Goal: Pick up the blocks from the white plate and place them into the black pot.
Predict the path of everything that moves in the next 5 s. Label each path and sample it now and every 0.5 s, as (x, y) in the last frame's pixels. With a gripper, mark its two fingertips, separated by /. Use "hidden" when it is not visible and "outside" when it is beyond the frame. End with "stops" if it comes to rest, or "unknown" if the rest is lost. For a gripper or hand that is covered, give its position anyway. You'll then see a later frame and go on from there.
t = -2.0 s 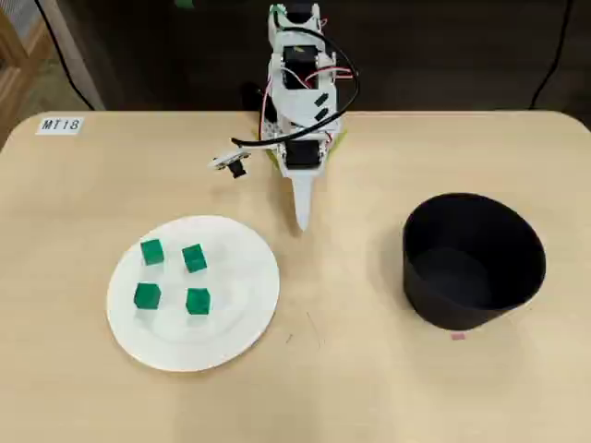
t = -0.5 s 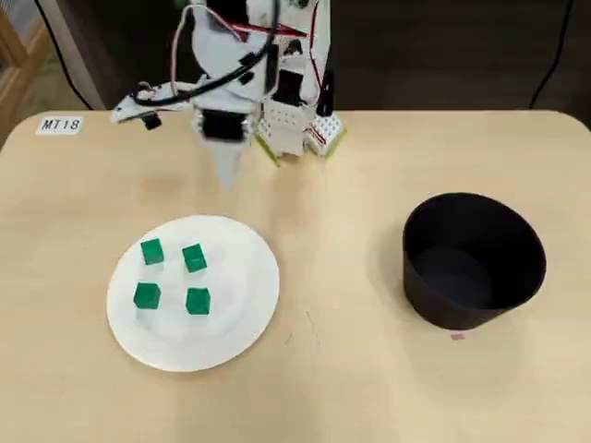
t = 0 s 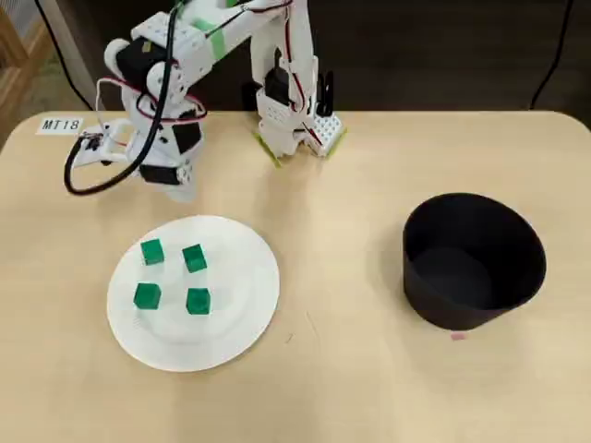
green cube: (147, 295) (147, 295) (147, 295) (148, 295) (148, 295) (183, 272) (268, 214) (353, 156) (413, 177) (467, 218) (485, 260)
gripper: (189, 202)/(189, 202) (164, 237)/(159, 249) (164, 258)/(142, 304) (163, 272)/(139, 319) (155, 285)/(130, 328) (153, 291)/(144, 307) (126, 302)/(116, 315) (326, 217)/(331, 219) (458, 205)/(472, 208) (493, 225)/(509, 229) (474, 240)/(518, 254)

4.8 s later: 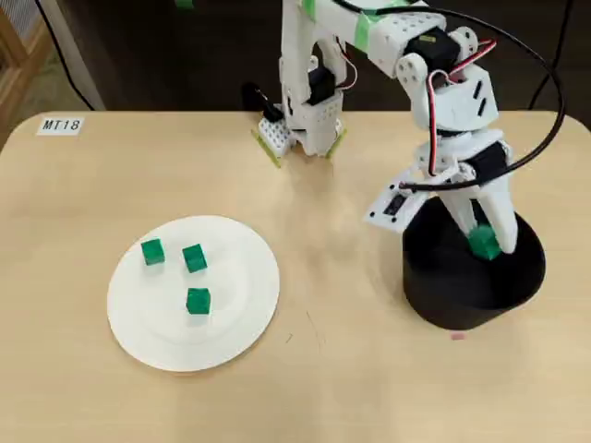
green cube: (484, 242) (488, 286) stops
green cube: (152, 252) (152, 252) (152, 252) (152, 252) (152, 252) (152, 252) (152, 252) (152, 252) (154, 252) (160, 281) (259, 282)
gripper: (480, 242)/(511, 251) (444, 233)/(445, 233) (243, 217)/(243, 217) (198, 210)/(198, 210) (161, 230)/(161, 230) (169, 227)/(120, 256) (172, 226)/(129, 255) (178, 228)/(142, 257) (174, 240)/(157, 255) (151, 266)/(139, 276) (286, 280)/(283, 287)

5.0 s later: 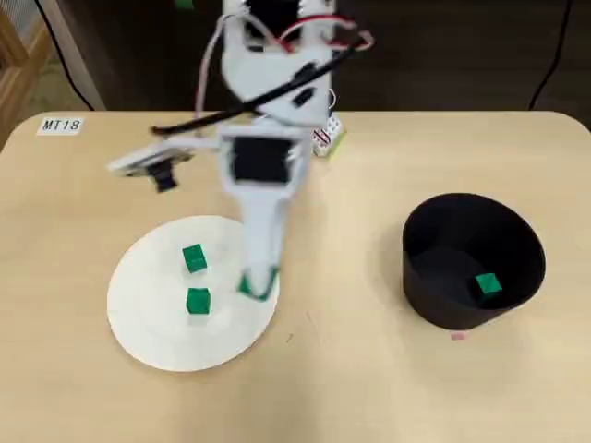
green cube: (259, 282) (399, 243) (483, 250) (477, 295) (468, 293) stops
green cube: (198, 301) (198, 301) (198, 301) (198, 301) (198, 301) (198, 301) (198, 301) (198, 301) (198, 301) (201, 293) (271, 249)
gripper: (286, 280)/(283, 287) (494, 182)/(509, 185) (486, 235)/(500, 239) (463, 247)/(484, 256) (226, 227)/(226, 227) (215, 264)/(215, 264) (195, 287)/(195, 287) (193, 277)/(192, 315) (204, 274)/(201, 319) (206, 281)/(203, 295) (173, 275)/(166, 284)

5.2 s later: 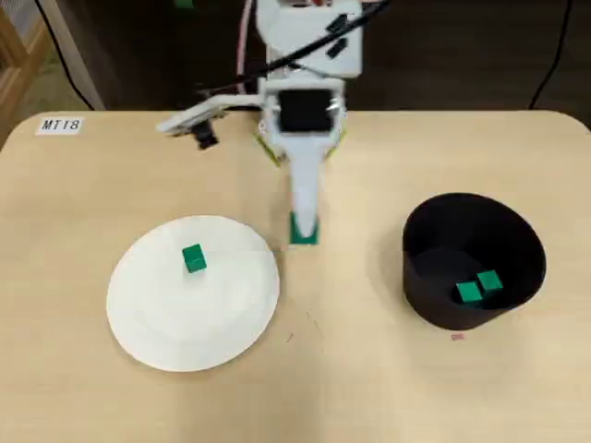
green cube: (304, 228) (465, 212) (487, 254) (470, 282) (466, 274) stops
green cube: (194, 258) (194, 258) (194, 258) (194, 258) (194, 258) (194, 258) (194, 258) (194, 258) (194, 258) (193, 260) (190, 270)
gripper: (293, 234)/(292, 240) (478, 198)/(490, 202) (483, 239)/(496, 243) (464, 242)/(477, 247) (272, 226)/(272, 226) (213, 203)/(213, 203) (209, 213)/(209, 213) (209, 232)/(179, 242) (204, 250)/(168, 267) (205, 259)/(188, 268) (178, 283)/(164, 291)

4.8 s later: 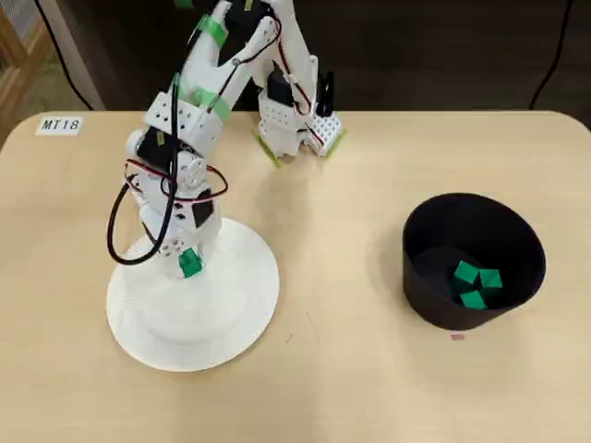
green cube: (190, 262) (190, 280) (464, 163) (474, 198) (466, 229) (447, 260) (435, 278) stops
gripper: (200, 264)/(186, 271) (202, 287)/(194, 293) (471, 173)/(482, 169) (487, 207)/(497, 205) (481, 221)/(501, 215) (431, 224)/(431, 224) (285, 214)/(285, 214) (298, 224)/(298, 224) (298, 231)/(298, 231) stops

